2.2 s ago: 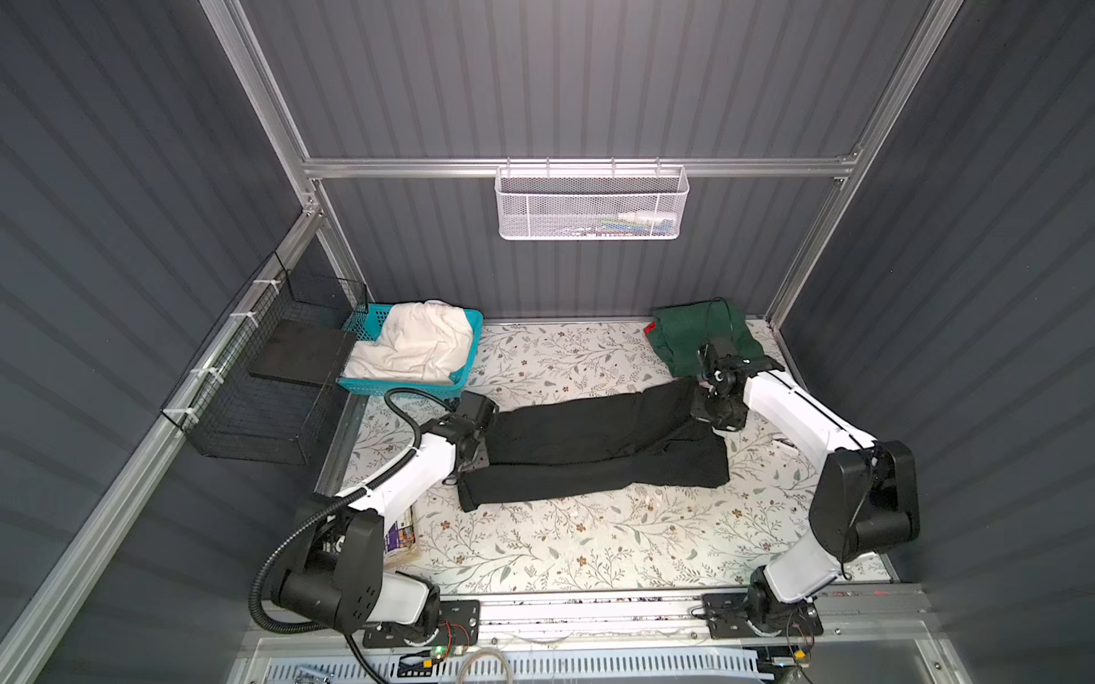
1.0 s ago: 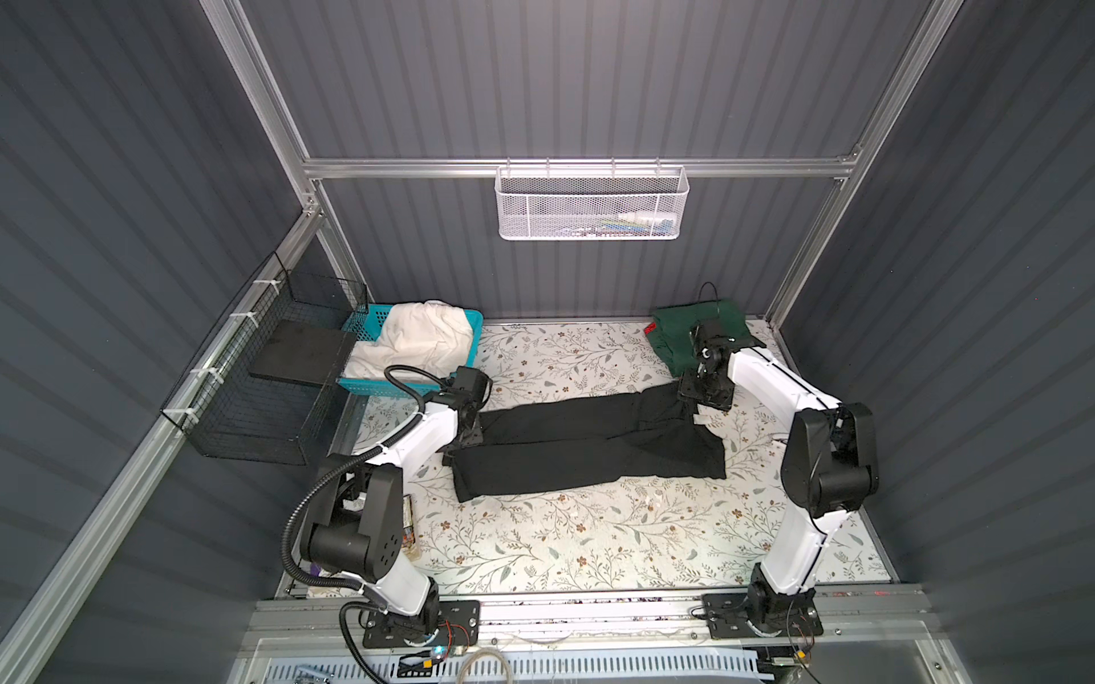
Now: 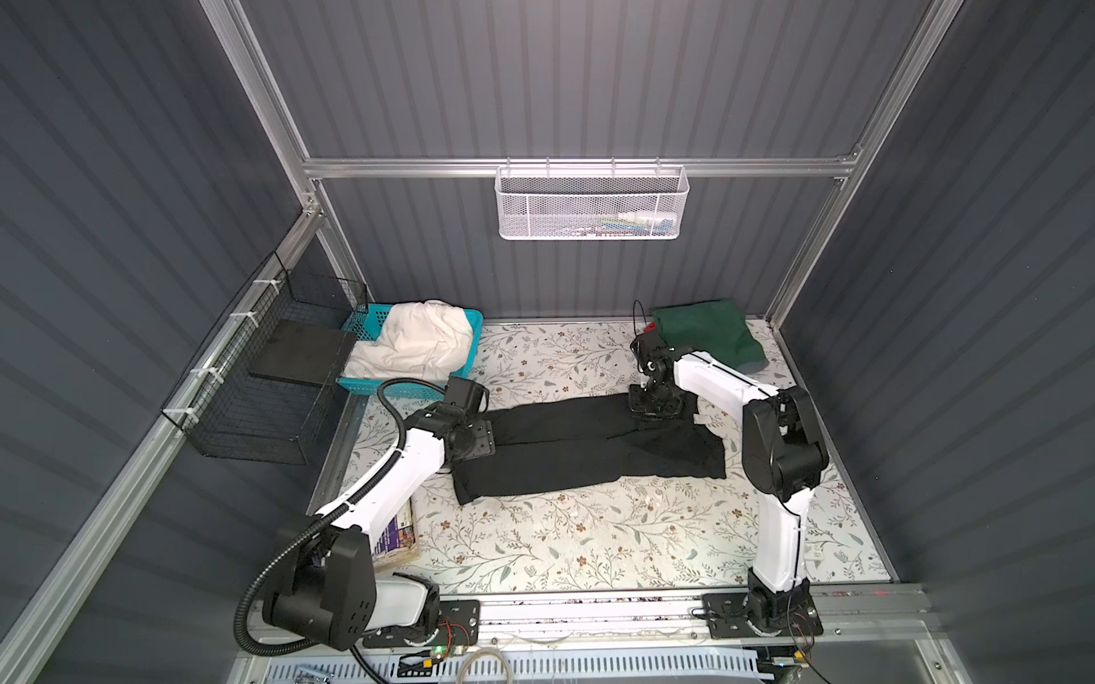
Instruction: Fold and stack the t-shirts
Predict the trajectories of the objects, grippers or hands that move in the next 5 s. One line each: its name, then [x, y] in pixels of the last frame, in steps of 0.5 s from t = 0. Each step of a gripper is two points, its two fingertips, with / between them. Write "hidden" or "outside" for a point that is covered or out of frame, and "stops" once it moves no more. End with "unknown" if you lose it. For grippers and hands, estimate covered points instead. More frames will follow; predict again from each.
robot's left gripper: [454, 449]/[486, 442] [455, 449]/[487, 443] [454, 450]/[486, 444] [454, 451]/[486, 445] [453, 452]/[485, 445] [453, 452]/[485, 445] [452, 452]/[484, 446] [452, 452]/[483, 446] [476, 430]/[506, 429] [482, 442]/[508, 442] [482, 451]/[501, 451]
robot's right gripper: [632, 416]/[650, 418] [636, 425]/[650, 426] [642, 426]/[642, 426] [640, 408]/[641, 408] [636, 405]/[636, 405] [632, 401]/[632, 401] [625, 401]/[626, 401] [611, 401]/[647, 397] [651, 429]/[687, 435] [648, 448]/[676, 453] [649, 440]/[663, 442]

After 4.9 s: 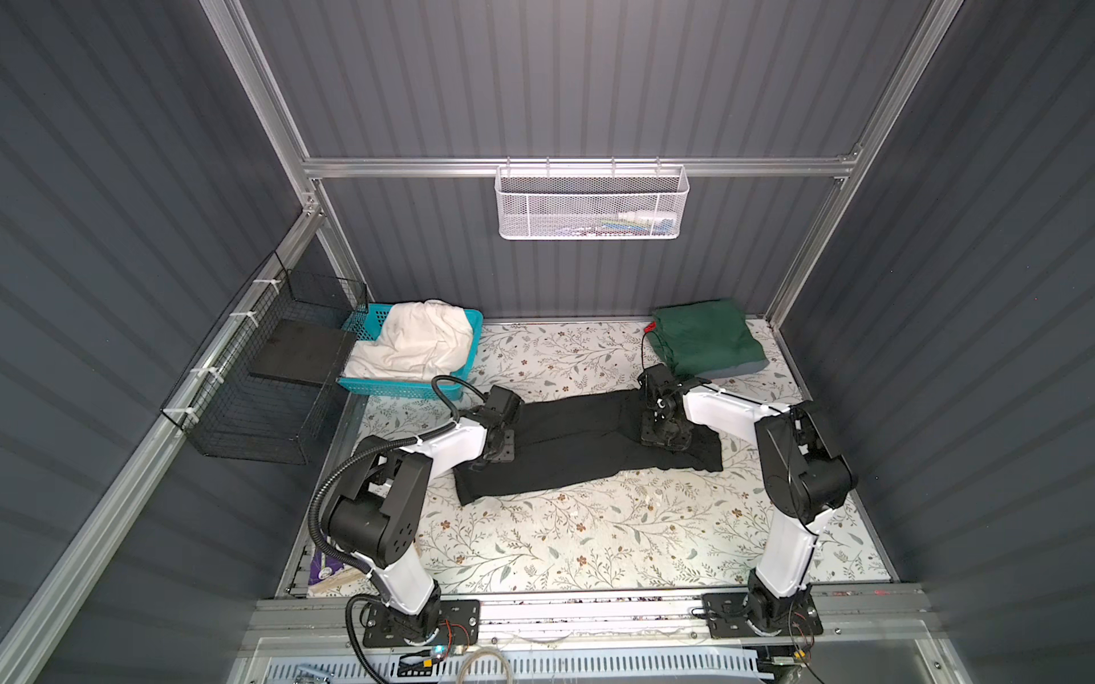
black t-shirt: [589, 439] [580, 437] [567, 431] [558, 431] [562, 437] stops
robot's left gripper: [481, 451]/[501, 451] [488, 454]/[496, 453] [496, 468]/[496, 468] [504, 495]/[505, 495] [531, 518]/[541, 516] [529, 525]/[559, 521] [487, 513]/[534, 501] [468, 517]/[508, 507] [479, 512]/[519, 504] [482, 503]/[520, 495] [508, 460]/[544, 454]
robot's right gripper: [648, 442]/[667, 445] [646, 431]/[648, 431] [621, 416]/[623, 416] [597, 397]/[599, 396] [597, 386]/[599, 386] [599, 382]/[608, 381] [604, 342]/[639, 343] [621, 395]/[640, 397] [618, 378]/[635, 379] [618, 377]/[653, 376] [619, 450]/[651, 450]

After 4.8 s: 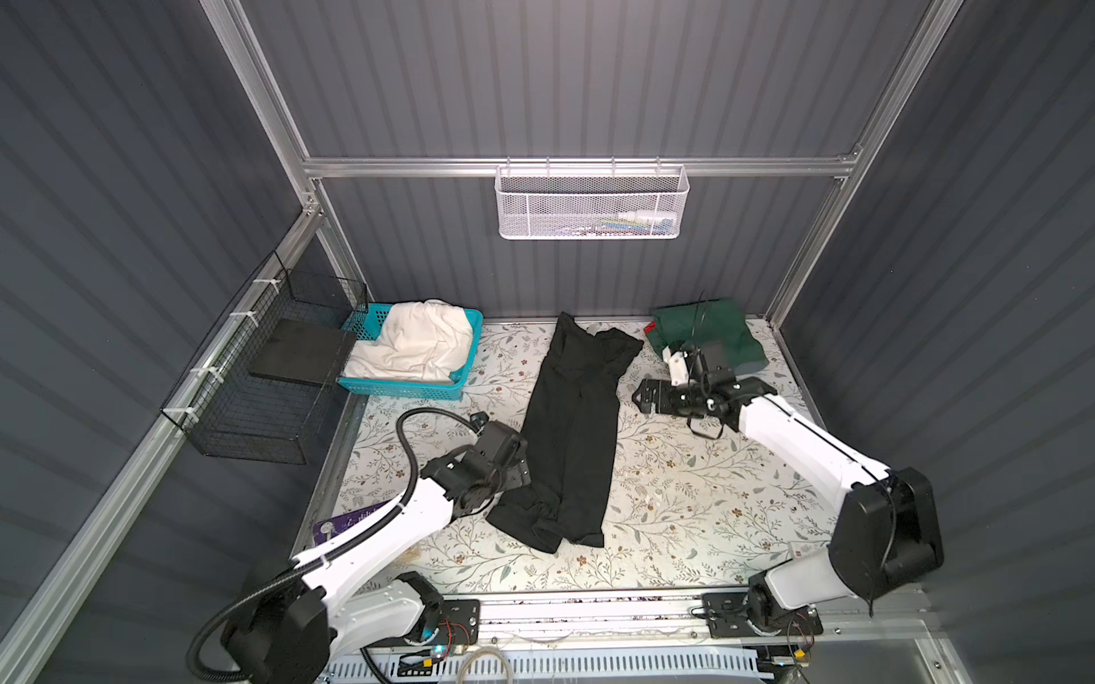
robot's left gripper: [487, 475]/[523, 465] [539, 436]/[572, 433] [568, 439]/[599, 441] [583, 436]/[613, 439] [586, 430]/[615, 433] stops
robot's right gripper: [632, 399]/[668, 403] [610, 507]/[635, 501] [592, 533]/[607, 522] [590, 543]/[599, 534] [593, 548]/[602, 540] [598, 532]/[612, 517] [588, 540]/[598, 526] [588, 549]/[596, 537] [589, 534]/[597, 524] [595, 532]/[604, 521] [597, 535]/[602, 530]

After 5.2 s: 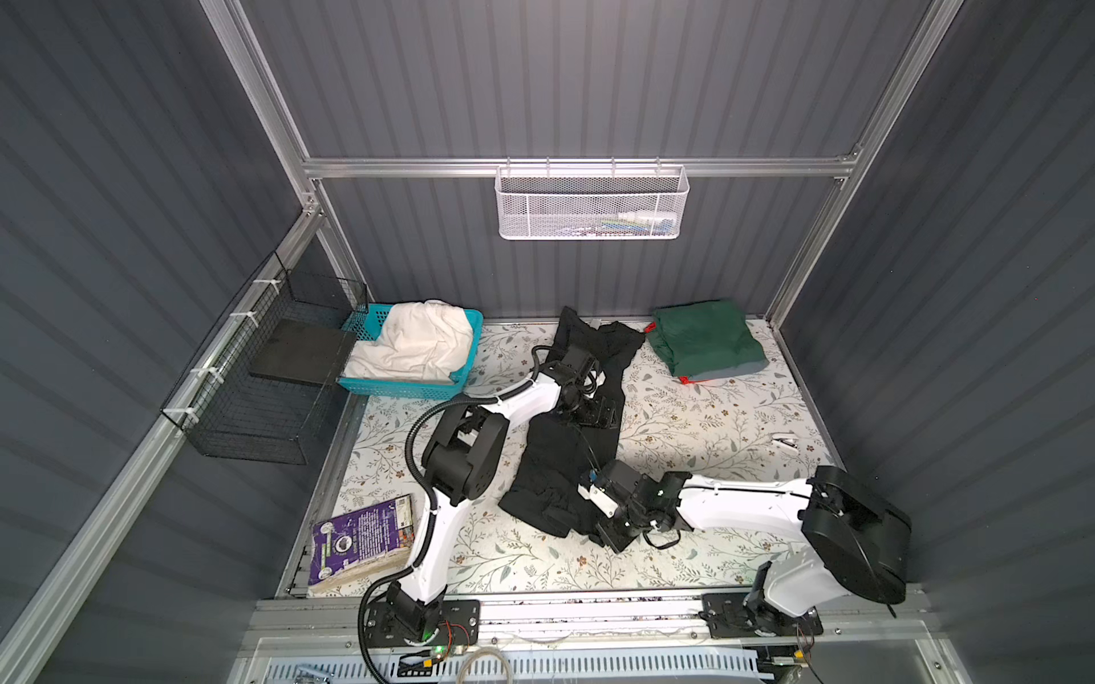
robot's left gripper: [586, 422]/[614, 425] [586, 420]/[614, 421] [585, 417]/[613, 418] [558, 394]/[594, 395] [498, 416]/[539, 415] [483, 441]/[525, 438] [487, 490]/[524, 484] [503, 516]/[534, 509] [514, 512]/[533, 510] [523, 513]/[525, 512] [516, 522]/[516, 522]
robot's right gripper: [598, 540]/[603, 536] [595, 563]/[599, 559] [599, 550]/[613, 540] [604, 531]/[624, 524] [593, 534]/[611, 529] [600, 533]/[611, 529] [624, 530]/[627, 529] [613, 524]/[627, 523] [593, 505]/[615, 505] [589, 475]/[612, 475] [557, 450]/[575, 448]

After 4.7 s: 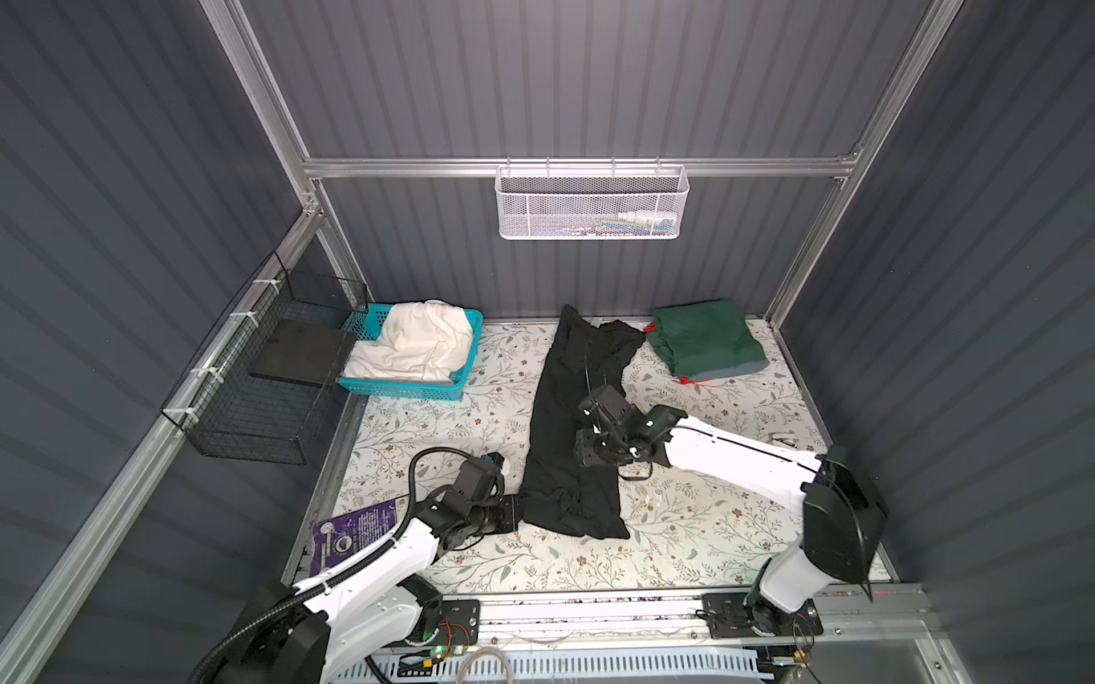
robot's left gripper: [522, 514]/[523, 514] [515, 525]/[516, 525] [502, 530]/[524, 523] [500, 514]/[536, 504] [510, 509]/[542, 502] [525, 503]/[542, 499] [518, 522]/[536, 518] [532, 524]/[532, 524] [543, 518]/[543, 518] [548, 470]/[549, 470] [557, 429]/[557, 428]
robot's right gripper: [575, 453]/[596, 453] [559, 456]/[576, 453] [561, 454]/[581, 452] [592, 479]/[621, 480] [605, 523]/[628, 527] [601, 527]/[613, 530] [602, 528]/[607, 529] [604, 527]/[605, 527] [613, 532]/[614, 532] [613, 480]/[614, 480] [614, 445]/[615, 445]

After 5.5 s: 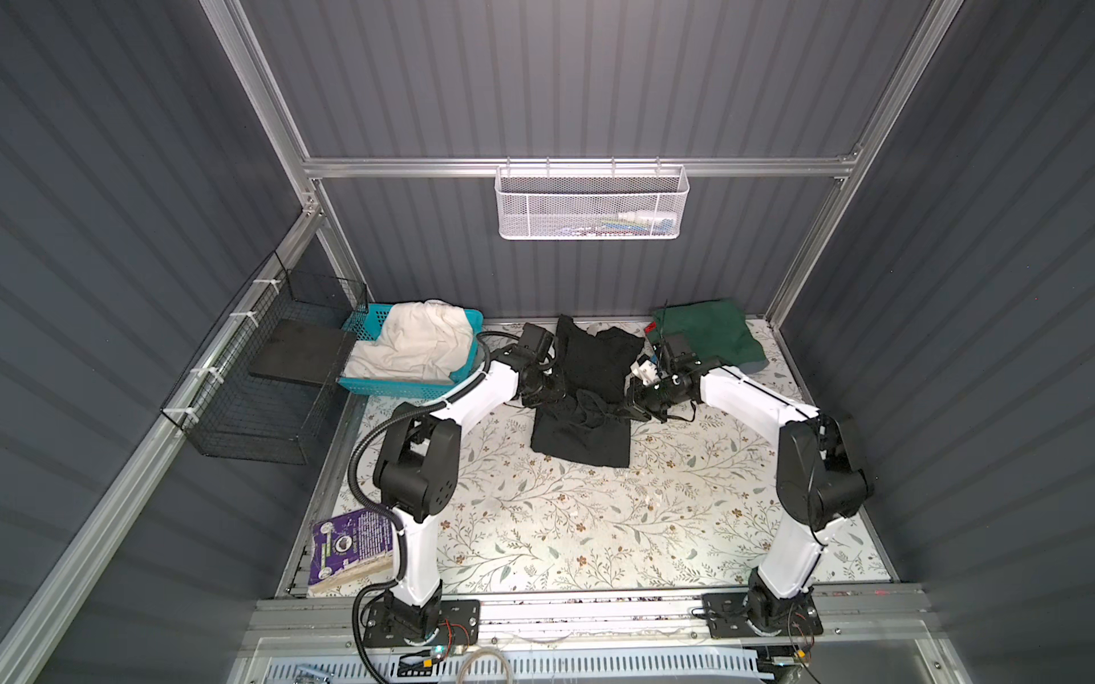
robot's left gripper: [562, 397]/[562, 397] [557, 399]/[560, 398] [541, 379]/[562, 375] [579, 434]/[590, 435] [583, 425]/[595, 427] [575, 398]/[586, 398] [571, 362]/[584, 363] [534, 364]/[560, 364] [502, 418]/[527, 412] [516, 423]/[537, 416] [515, 438]/[535, 430]
robot's right gripper: [614, 414]/[615, 415] [613, 411]/[616, 413] [621, 392]/[637, 400] [616, 416]/[624, 420] [613, 399]/[619, 403] [622, 392]/[630, 398] [622, 400]/[634, 408] [605, 432]/[625, 441] [600, 453]/[617, 461] stops

